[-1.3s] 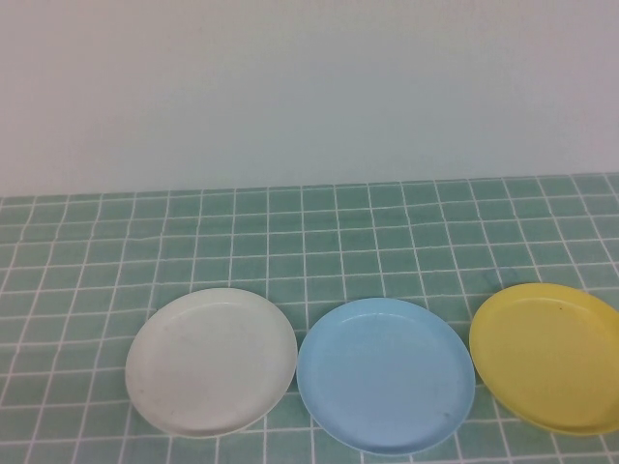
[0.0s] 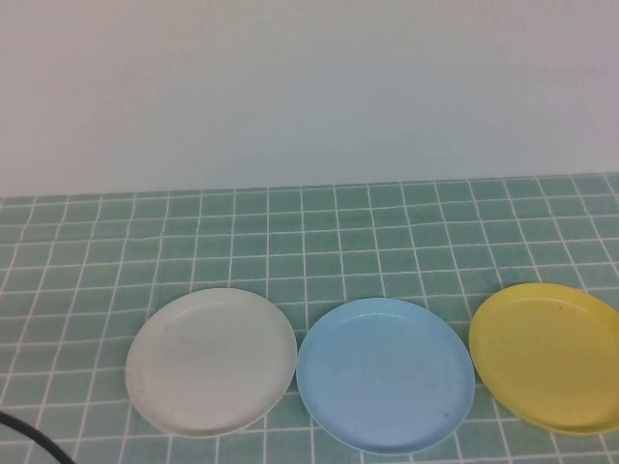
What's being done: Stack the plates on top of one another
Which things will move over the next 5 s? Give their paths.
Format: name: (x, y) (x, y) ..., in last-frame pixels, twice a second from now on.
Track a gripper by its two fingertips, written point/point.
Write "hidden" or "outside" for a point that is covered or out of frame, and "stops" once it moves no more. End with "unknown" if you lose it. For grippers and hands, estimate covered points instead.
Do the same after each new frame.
white plate: (212, 362) (212, 362) (212, 362) (212, 362) (212, 362) (212, 362) (212, 362) (212, 362) (212, 362) (210, 362) (206, 337)
robot's left gripper: outside (29, 344)/(29, 344) (74, 326)/(74, 326) (82, 316)/(101, 313) (95, 317)/(128, 311) (110, 323)/(141, 317) (119, 353)/(145, 348) (127, 360)/(139, 357) (128, 359)/(136, 358) (129, 359)/(129, 359) (127, 325)/(127, 325)

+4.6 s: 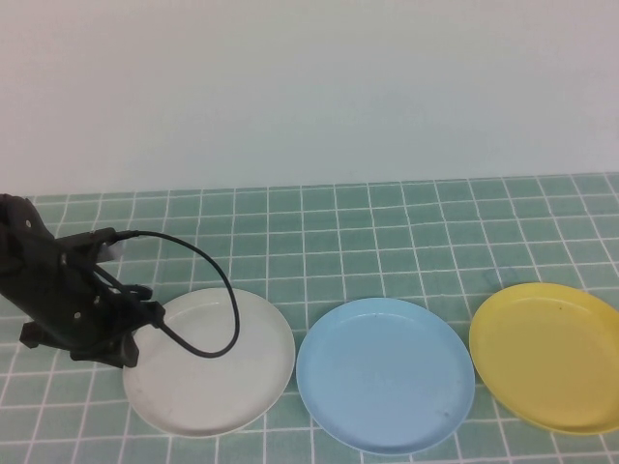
white plate: (209, 362) (205, 331) (298, 311) (366, 326) (385, 370) stops
yellow plate: (555, 359) (555, 359) (555, 359) (555, 359) (555, 359) (555, 359) (555, 359) (555, 359) (555, 359) (555, 359) (529, 330)
robot's left gripper: (128, 359)/(128, 359) (126, 307)/(126, 307) (186, 248)/(186, 248) (309, 299)/(309, 299) (303, 330)/(312, 332) (292, 311)/(309, 316) (252, 213)/(252, 213) (166, 141)/(166, 141) (127, 156)/(127, 156) (115, 154)/(115, 154) (114, 151)/(114, 151)

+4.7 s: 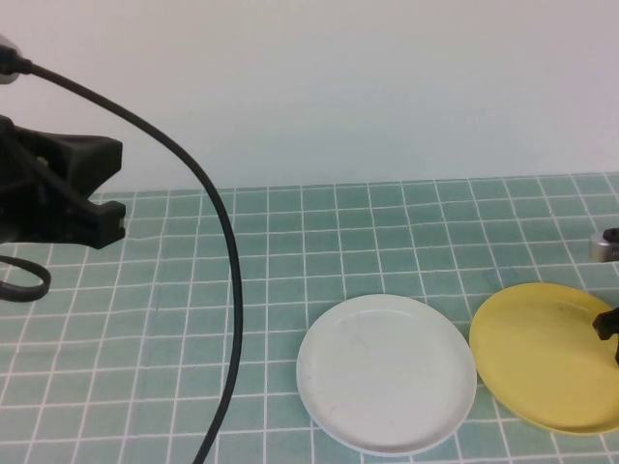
yellow plate: (555, 359) (511, 311) (467, 264) (392, 335) (384, 362) (383, 368) (380, 373) stops
robot's left gripper: (115, 154)/(115, 154) (114, 151)/(114, 151) (114, 152)/(115, 152) (113, 149)/(113, 149) (67, 125)/(67, 125) outside outside outside outside outside outside
robot's right gripper: outside outside (592, 196)/(593, 196) (430, 300)/(431, 299) (449, 311)/(450, 310) (433, 330)/(450, 319) (435, 288)/(460, 274) (466, 226)/(468, 225) (553, 178)/(553, 177) (583, 130)/(583, 130) (599, 142)/(599, 142)

